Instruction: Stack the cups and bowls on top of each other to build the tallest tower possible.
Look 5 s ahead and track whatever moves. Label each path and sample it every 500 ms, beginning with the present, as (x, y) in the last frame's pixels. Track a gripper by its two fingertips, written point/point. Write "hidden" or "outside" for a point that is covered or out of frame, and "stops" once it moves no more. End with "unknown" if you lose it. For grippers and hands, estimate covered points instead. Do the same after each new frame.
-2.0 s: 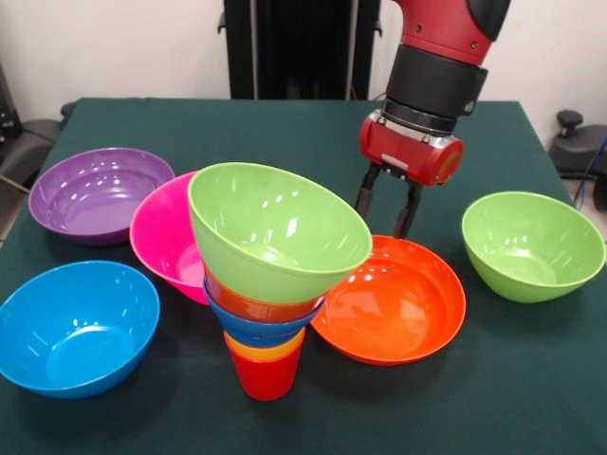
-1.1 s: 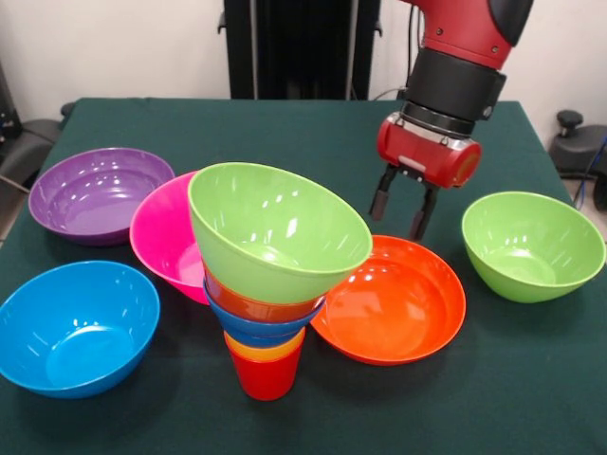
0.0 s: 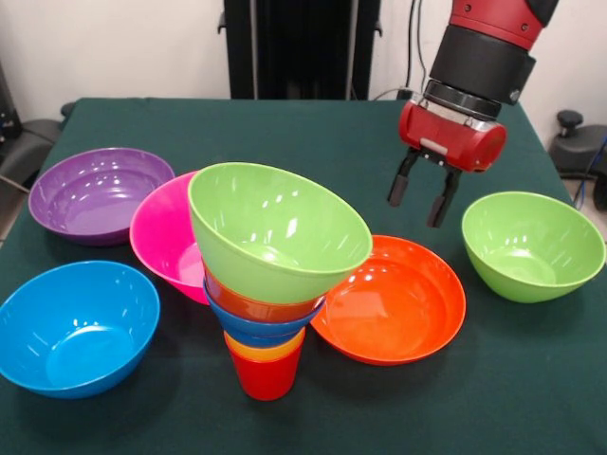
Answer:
shallow orange bowl: (387, 300) (387, 300) (388, 299) (389, 297) (395, 295) (396, 297) (377, 287) (383, 280) (384, 276) (384, 266) (384, 265)
gripper: (428, 225)/(399, 209) (413, 235)/(386, 218) (383, 256)/(357, 238) (376, 266)/(351, 249) (376, 270)/(351, 253) (383, 270)/(359, 252) (418, 261)/(393, 244) (429, 263)/(404, 245) (422, 262)/(398, 244) (424, 245)/(402, 225) (428, 225)/(407, 205)

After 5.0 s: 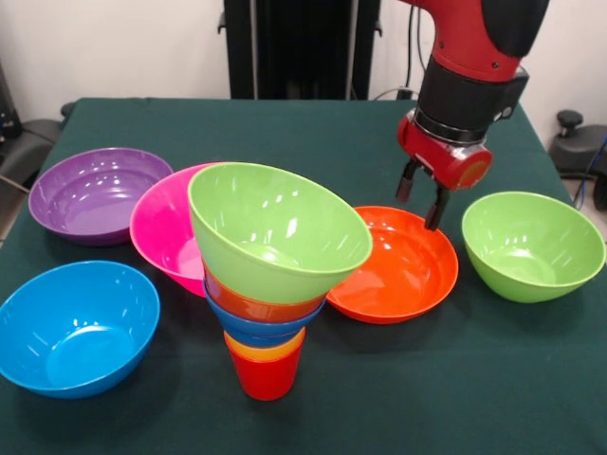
shallow orange bowl: (384, 265) (384, 265) (384, 266) (398, 268) (399, 267) (395, 264) (393, 271) (401, 271) (429, 256) (422, 264) (416, 262)
light green bowl: (533, 246) (533, 246) (533, 246) (534, 246) (534, 246) (534, 246) (534, 246) (534, 246) (553, 232) stops
gripper: (426, 228)/(405, 208) (435, 216)/(415, 195) (424, 228)/(405, 208) (401, 240)/(382, 220) (399, 242)/(381, 222) (406, 243)/(387, 223) (415, 239)/(396, 220) (411, 237)/(394, 217) (395, 231)/(393, 228) (391, 231)/(389, 229) (389, 222)/(388, 221)

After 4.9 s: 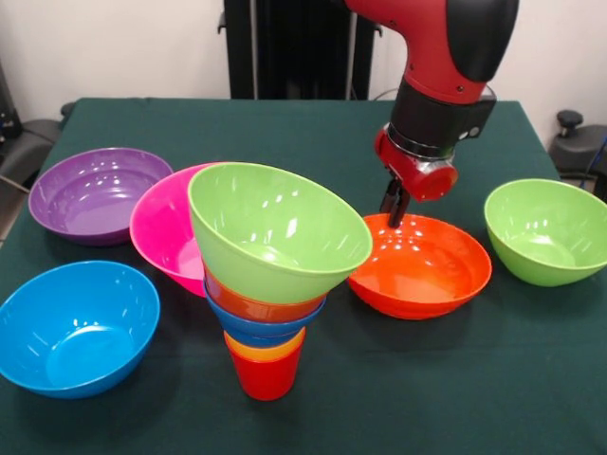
shallow orange bowl: (415, 266) (419, 243) (422, 226) (414, 207) (394, 193) (377, 180) (374, 168) (371, 163) (347, 160) (340, 158) (340, 158)
gripper: (389, 227)/(388, 225) (395, 194)/(395, 194) (405, 167)/(405, 167) (394, 151)/(394, 151) (369, 130)/(369, 130) (358, 122)/(358, 122) (354, 111)/(354, 111) (352, 104)/(352, 104) (357, 113)/(344, 91) (347, 112)/(335, 89) (328, 121)/(317, 99)

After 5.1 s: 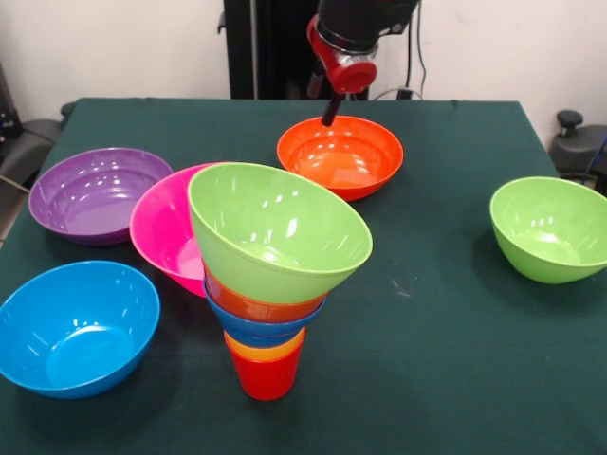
shallow orange bowl: (340, 158) (340, 158) (340, 158) (339, 158) (337, 153) (329, 136) (327, 136) (338, 158) (337, 158) (333, 150) (331, 140)
gripper: (322, 124)/(311, 103) (307, 134)/(298, 114) (314, 138)/(303, 119) (323, 142)/(311, 124) (318, 144)/(306, 126) (314, 151)/(300, 134) (316, 152)/(302, 135) (320, 143)/(306, 125) (323, 140)/(309, 122) (322, 140)/(308, 122) (316, 139)/(303, 121)

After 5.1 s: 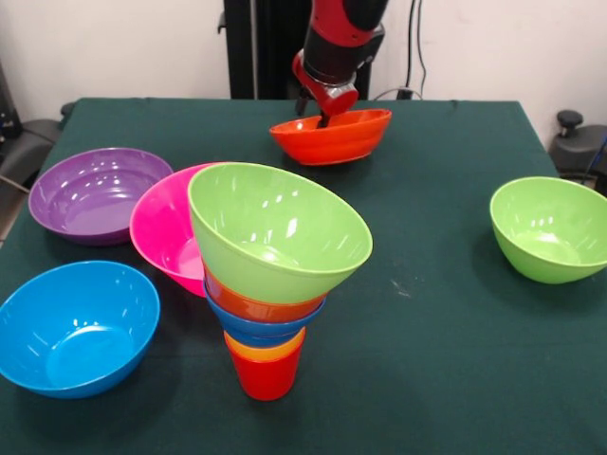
shallow orange bowl: (330, 137) (342, 147) (340, 145) (324, 128) (311, 106) (309, 100) (326, 104) (350, 117) (367, 127) (379, 136) (390, 141)
gripper: (316, 138)/(302, 120) (309, 131)/(296, 113) (308, 128)/(294, 110) (301, 130)/(287, 112) (294, 133)/(281, 115) (293, 133)/(280, 116) (295, 143)/(281, 128) (311, 153)/(294, 138) (323, 158)/(306, 145) (335, 160)/(316, 147) (353, 157)/(333, 146)

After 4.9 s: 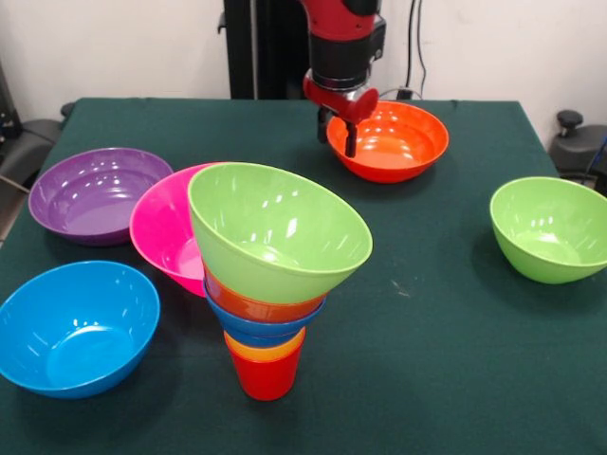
shallow orange bowl: (388, 141) (393, 140) (395, 140) (395, 140) (391, 133) (376, 121) (366, 111) (363, 99) (373, 87) (382, 72) (388, 59)
gripper: (349, 157)/(330, 146) (367, 152)/(346, 142) (364, 150)/(346, 143) (361, 149)/(345, 142) (349, 132)/(342, 129) (334, 103)/(334, 103) (328, 89)/(328, 89) (324, 70)/(324, 70) (331, 62)/(331, 62) (336, 50)/(336, 50) (338, 21)/(338, 21)

